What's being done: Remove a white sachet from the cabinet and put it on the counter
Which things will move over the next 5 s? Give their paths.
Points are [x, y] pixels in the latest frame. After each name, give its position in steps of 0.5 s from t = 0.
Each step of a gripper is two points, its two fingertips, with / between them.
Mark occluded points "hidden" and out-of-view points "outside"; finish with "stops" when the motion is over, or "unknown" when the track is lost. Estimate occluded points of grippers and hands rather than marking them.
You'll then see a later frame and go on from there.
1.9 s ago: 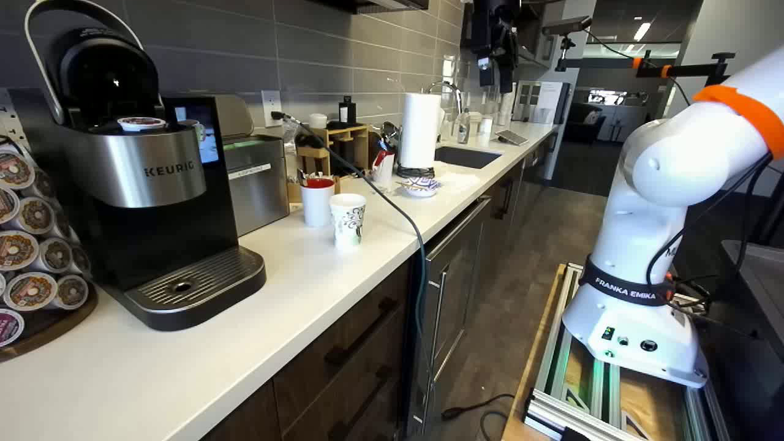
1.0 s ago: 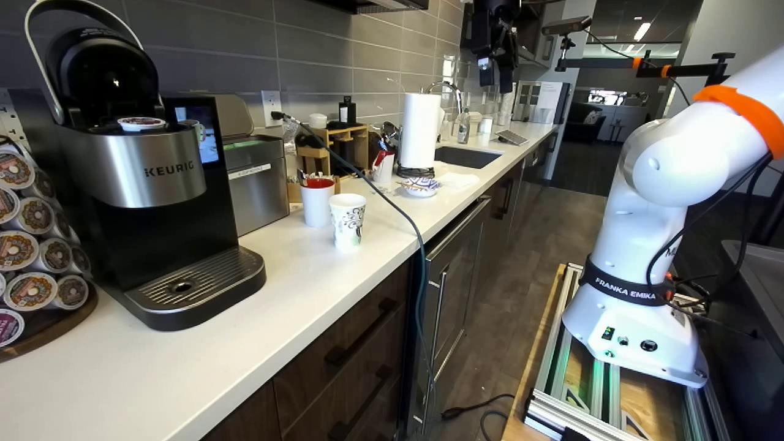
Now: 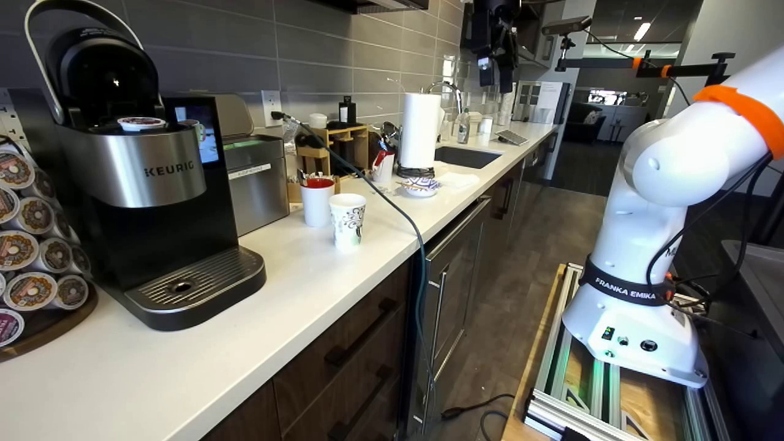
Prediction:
gripper: [505, 93]/[487, 88] [505, 93]/[487, 88] [505, 93]/[487, 88] [505, 93]/[487, 88] [499, 88]/[479, 82] [492, 26]/[466, 10] [465, 40]/[432, 22] [445, 81]/[405, 64] [464, 7]/outside outside outside

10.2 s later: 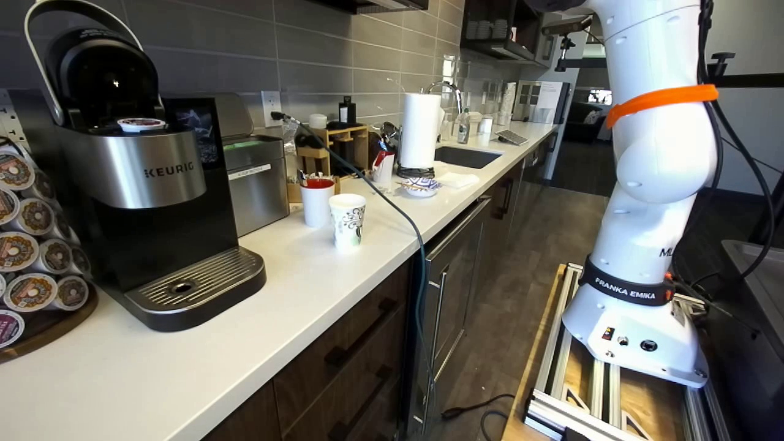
white sachet: hidden hidden hidden hidden hidden [421, 4] [440, 51] [437, 62] [419, 93] [402, 139] [386, 167]
gripper: outside outside outside outside outside outside [442, 53]/[440, 51] [444, 57]/[442, 56] [418, 90]/[416, 89] [407, 136]/[405, 136] [398, 157]/[396, 157]

